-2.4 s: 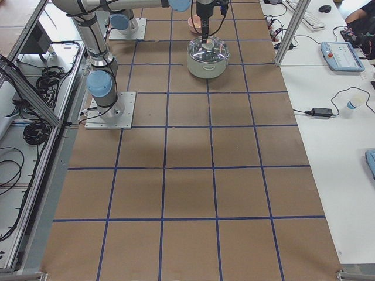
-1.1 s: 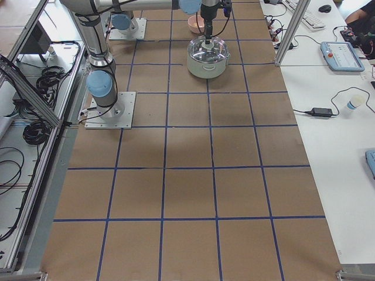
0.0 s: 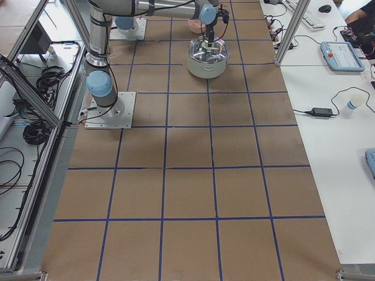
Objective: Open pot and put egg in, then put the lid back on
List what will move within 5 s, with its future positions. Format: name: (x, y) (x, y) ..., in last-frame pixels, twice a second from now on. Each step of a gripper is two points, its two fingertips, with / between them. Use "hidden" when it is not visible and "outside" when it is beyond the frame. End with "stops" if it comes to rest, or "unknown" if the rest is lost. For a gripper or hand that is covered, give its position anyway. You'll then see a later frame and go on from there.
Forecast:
glass pot lid: (208, 49) (208, 46) (208, 43) (209, 41) (202, 46) (200, 48) stops
right gripper: (210, 46)/(209, 42) (210, 43)/(209, 39) (210, 40)/(210, 37) (210, 37)/(210, 34) (204, 43)/(204, 40) (202, 45)/(202, 42) stops

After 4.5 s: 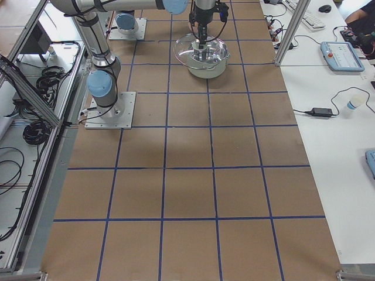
left gripper: (193, 26)/(200, 26) (193, 26)/(200, 26) (194, 26)/(199, 26) (194, 26)/(199, 26) (195, 26)/(199, 26) (196, 23)/(200, 23) (198, 18)/(202, 18) (201, 20)/(205, 20) (203, 25)/(207, 25) (204, 34)/(208, 34) (205, 44)/(210, 44)

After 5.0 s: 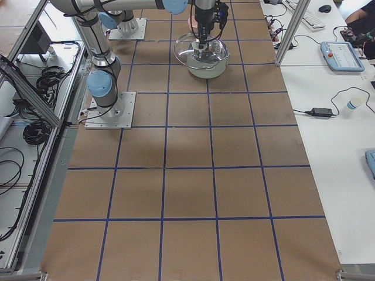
glass pot lid: (199, 50) (200, 50) (202, 48) (206, 46) (210, 44) (209, 46) (209, 48) stops
brown egg: (207, 46) (207, 51) (207, 55) (205, 54) stops
right gripper: (202, 47)/(202, 44) (202, 46)/(202, 43) (204, 45)/(204, 41) (208, 43)/(208, 39) (212, 41)/(211, 38) (212, 42)/(210, 39) (212, 44)/(210, 41) stops
left gripper: (205, 44)/(210, 44) (203, 32)/(209, 32) (201, 23)/(208, 23) outside outside outside outside outside outside outside outside

